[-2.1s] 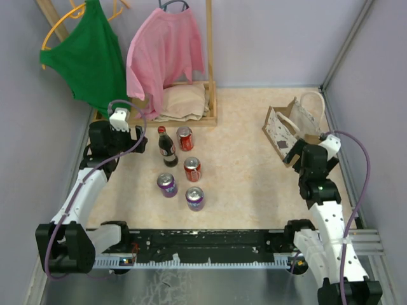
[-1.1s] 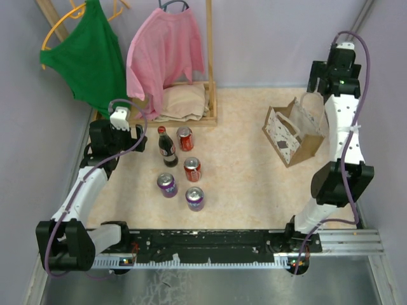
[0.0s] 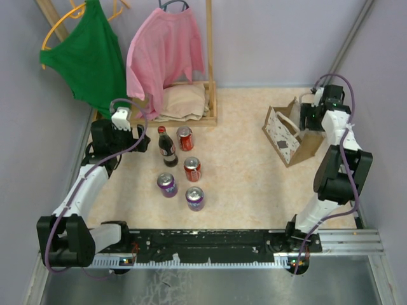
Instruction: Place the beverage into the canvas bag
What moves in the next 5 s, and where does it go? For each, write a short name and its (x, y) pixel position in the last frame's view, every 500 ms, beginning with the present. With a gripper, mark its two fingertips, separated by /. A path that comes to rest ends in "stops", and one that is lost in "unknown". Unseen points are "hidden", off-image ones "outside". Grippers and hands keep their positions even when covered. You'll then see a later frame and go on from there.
canvas bag: (294, 132) (281, 139) (265, 149) (251, 157) (241, 165) (236, 169) stops
pink shirt on hanger: (163, 56) (163, 56) (163, 56) (163, 56) (163, 56) (163, 56) (163, 56) (163, 56) (170, 56) (186, 58) (182, 61)
robot's left gripper: (130, 136)/(149, 139) (131, 137)/(150, 139) (132, 137)/(151, 140) (132, 137)/(151, 139) (132, 137)/(151, 139) (132, 137)/(151, 139) (133, 137)/(152, 139) (129, 117)/(149, 120) (155, 70)/(172, 80) (189, 88)/(203, 101) (168, 80)/(186, 93)
robot's right gripper: (301, 129)/(315, 130) (298, 132)/(299, 132) (279, 153)/(281, 154) (264, 161)/(265, 161) (255, 170)/(256, 170) (250, 174)/(251, 174) (241, 169)/(259, 174) (246, 153)/(265, 159) (252, 142)/(273, 149) (257, 144)/(278, 151) (242, 119)/(264, 124)

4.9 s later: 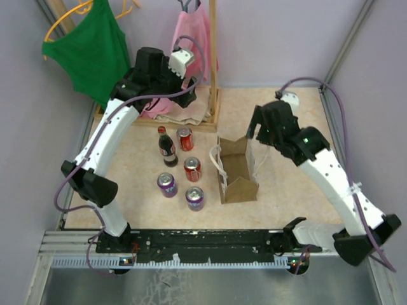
red soda can: (185, 139) (185, 139) (185, 139) (185, 139) (185, 139) (185, 139) (187, 137) (194, 125) (216, 109) (232, 145) (233, 157)
pink shirt on hanger: (185, 61) (175, 60) stops
robot's left gripper: (178, 84)/(195, 97) (124, 81)/(147, 88) (90, 93)/(116, 92) (95, 116)/(119, 113) (98, 118)/(121, 115) (99, 119)/(122, 115) (101, 119)/(123, 116) (105, 119)/(126, 116) (124, 104)/(142, 109) (151, 117)/(165, 127) (152, 116)/(166, 126)
robot's right gripper: (250, 130)/(272, 135) (225, 108)/(247, 110) (191, 106)/(209, 104) (175, 134)/(193, 129) (176, 136)/(195, 130) (178, 143)/(195, 137) (179, 142)/(193, 137) (183, 126)/(197, 121) (221, 109)/(240, 107) (226, 150)/(244, 148) (225, 156)/(242, 155)

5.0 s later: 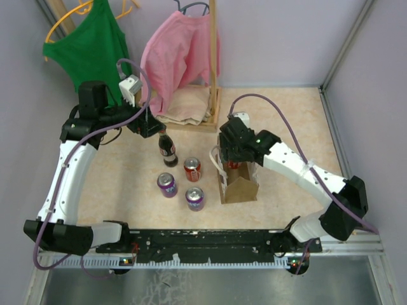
red soda can: (193, 169) (193, 169) (193, 169) (193, 169) (193, 169) (193, 169) (193, 169) (193, 169) (193, 169) (190, 162) (183, 140)
robot's left gripper: (152, 116)/(166, 126) (152, 114)/(166, 124) (153, 113)/(166, 123) (153, 113)/(166, 123) (153, 113)/(166, 123) (152, 116)/(165, 125) (132, 129)/(149, 131) stops
robot's right gripper: (225, 157)/(242, 155) (223, 155)/(240, 153) (220, 157)/(235, 156) (220, 159)/(237, 157) (217, 150)/(237, 149) (210, 120)/(232, 118) (166, 133)/(184, 122) (176, 156)/(193, 144) (184, 171)/(200, 160) (187, 172)/(199, 163) (176, 125)/(192, 117)

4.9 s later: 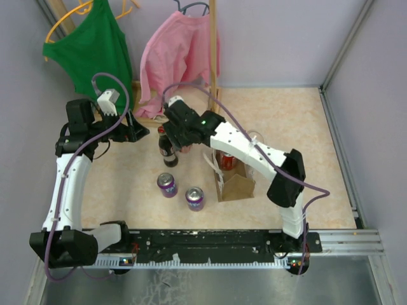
red soda can: (183, 140) hidden (239, 149) (242, 159) (239, 163) stops
robot's left gripper: (132, 129)/(148, 130) (132, 129)/(149, 130) (135, 130)/(150, 130) (136, 130)/(151, 130) (136, 130)/(151, 131) (136, 130)/(151, 131) (136, 130)/(151, 131) (137, 130)/(151, 130) (137, 130)/(152, 131) (136, 129)/(151, 131) (134, 138)/(149, 137)
robot's right gripper: (178, 144)/(191, 135) (207, 104)/(225, 99) (230, 143)/(247, 139) (235, 160)/(252, 157) (231, 161)/(247, 158) (233, 160)/(248, 157) (228, 163)/(243, 160) (228, 160)/(246, 157) (227, 140)/(247, 139) (187, 116)/(207, 109) (169, 168)/(183, 155)

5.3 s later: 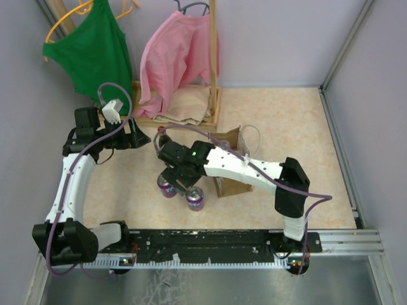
purple soda can: (195, 199) (199, 199) (199, 199) (199, 198) hidden hidden (222, 147) (221, 158) (219, 161) (219, 164) (221, 166)
robot's right gripper: (183, 191)/(196, 177) (191, 201)/(204, 187) (196, 206)/(209, 193) (197, 203)/(207, 192) (188, 145)/(203, 137) (219, 120)/(237, 116) (216, 150)/(232, 145) (214, 163)/(229, 157) (210, 166)/(224, 160) (212, 167)/(226, 161) (214, 168)/(228, 163)

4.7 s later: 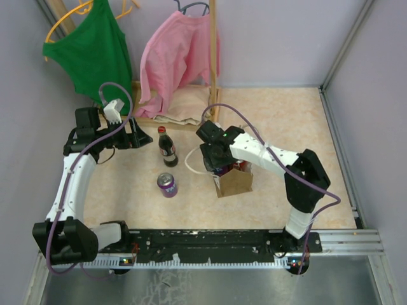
purple soda can: (167, 185) (167, 185) (167, 185) (167, 185) (167, 185) (167, 185) (167, 185) (167, 185) (168, 185) (166, 171) (165, 140)
robot's left gripper: (137, 140)/(152, 139) (137, 140)/(152, 139) (137, 140)/(152, 139) (136, 140)/(150, 144) (147, 160)/(156, 175) (157, 170)/(164, 188) (162, 167)/(169, 185) (164, 172)/(171, 190) (167, 176)/(172, 189) (164, 168)/(170, 182) (158, 128)/(167, 143)
robot's right gripper: (214, 168)/(228, 163) (212, 167)/(228, 161) (209, 158)/(227, 152) (201, 134)/(218, 129) (213, 154)/(234, 148) (222, 147)/(244, 144) (223, 149)/(245, 146) (225, 150)/(247, 147) (227, 152)/(249, 150) (227, 153)/(250, 151) (224, 157)/(248, 155)

